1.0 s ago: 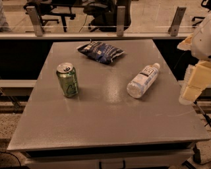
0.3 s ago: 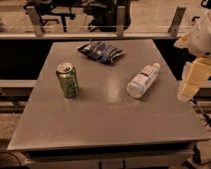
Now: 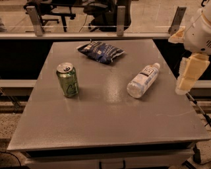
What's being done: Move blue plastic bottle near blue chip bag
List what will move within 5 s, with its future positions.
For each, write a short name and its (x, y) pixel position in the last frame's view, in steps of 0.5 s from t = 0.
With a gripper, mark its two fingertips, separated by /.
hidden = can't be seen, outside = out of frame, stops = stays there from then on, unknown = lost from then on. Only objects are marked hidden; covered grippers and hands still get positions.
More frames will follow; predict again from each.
clear plastic bottle with blue and white label: (143, 81) (143, 81) (143, 81) (143, 81) (143, 81) (142, 79) (139, 75) (136, 69) (132, 62) (129, 60) (126, 60)
robot gripper with yellow fingers: (169, 40)/(180, 93) (160, 40)/(179, 88) (148, 45)/(175, 86) (138, 51)/(169, 85) (131, 57)/(165, 85) (136, 67)/(155, 82) (137, 67)/(151, 77) (135, 61)/(148, 71) (132, 54)/(144, 64) (129, 53)/(140, 63) (126, 52)/(136, 62)

